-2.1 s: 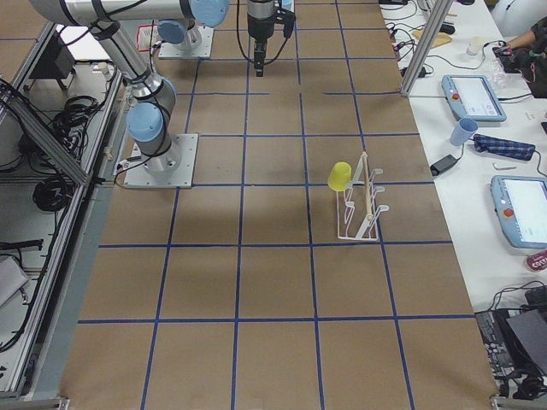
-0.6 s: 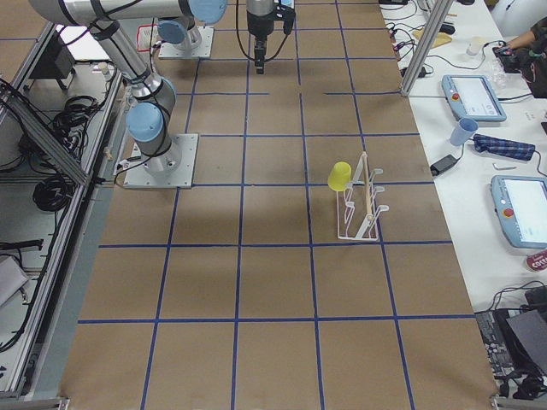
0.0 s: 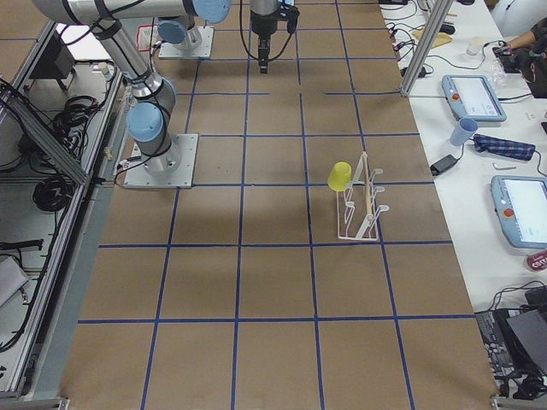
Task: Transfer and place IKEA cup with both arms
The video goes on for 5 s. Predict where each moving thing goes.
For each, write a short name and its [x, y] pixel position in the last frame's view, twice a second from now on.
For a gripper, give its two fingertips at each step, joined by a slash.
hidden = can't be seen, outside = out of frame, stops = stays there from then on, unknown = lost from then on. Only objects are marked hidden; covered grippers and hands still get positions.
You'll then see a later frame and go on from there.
robot's right gripper: [266, 55]/[264, 73] [282, 65]/[281, 83] [306, 88]/[307, 107] [322, 124]/[327, 144] [332, 150]/[340, 170] [336, 158]/[343, 179] [335, 164]/[343, 183] [337, 164]/[343, 183] [337, 166]/[343, 182] [340, 165]/[346, 181] [341, 164]/[347, 180]

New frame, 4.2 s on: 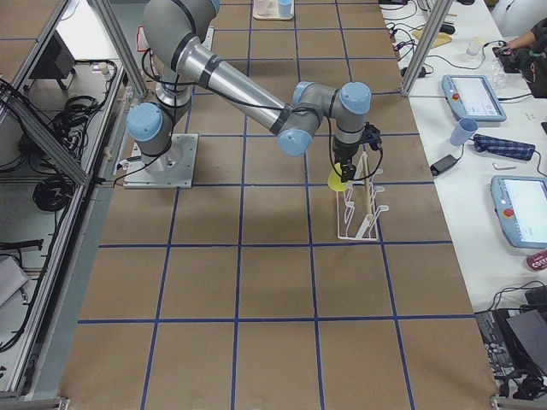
yellow plastic cup: [339, 176] [339, 176] [339, 176] [339, 176] [339, 176] [340, 175] [342, 173] [341, 162] [335, 130] [328, 98] [313, 69]
robot's left gripper: outside outside outside outside outside outside outside outside outside outside [297, 3]/outside
robot's right gripper: [338, 166]/[344, 182] [341, 164]/[347, 180] [341, 164]/[347, 180] [339, 163]/[346, 181] [338, 164]/[344, 181] [338, 165]/[343, 180] [337, 165]/[343, 180] [343, 161]/[349, 176] [344, 146]/[350, 162] [331, 93]/[337, 109] [314, 55]/[317, 71]

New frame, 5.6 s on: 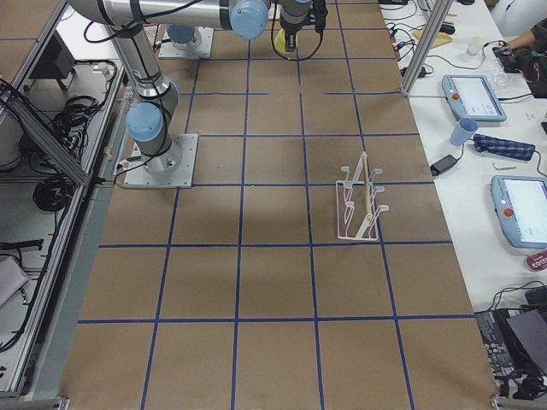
yellow plastic cup: [286, 40] [289, 26] [292, 13] [292, 7] [290, 8] [289, 8] [289, 7] [288, 7] [293, 8] [298, 9] [302, 10]
robot's left gripper: [298, 6]/outside [295, 5]/outside [293, 7]/outside [295, 2]/outside [290, 3]/outside [289, 1]/outside outside outside outside outside [308, 4]/[308, 4]
robot's right gripper: [288, 29]/[288, 48] [293, 4]/[290, 25] outside/[290, 19] [295, 3]/[289, 21] [293, 5]/[286, 23] [293, 3]/[285, 21] [293, 3]/[286, 20] [293, 3]/[286, 20] outside/[285, 24] [301, 7]/[289, 32] [293, 30]/[281, 55]

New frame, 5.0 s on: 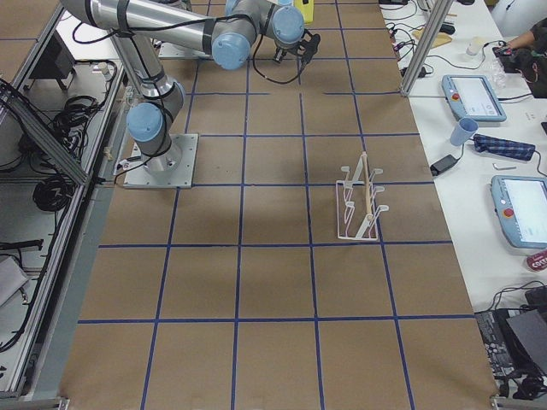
robot's left gripper: [308, 4]/[308, 4] outside outside outside outside outside outside outside outside outside outside
robot's right gripper: [293, 31]/[281, 56] [280, 50]/[270, 72] [272, 57]/[264, 75] [266, 60]/[258, 77] [261, 63]/[254, 79] [263, 59]/[258, 75] [271, 55]/[266, 73] stops

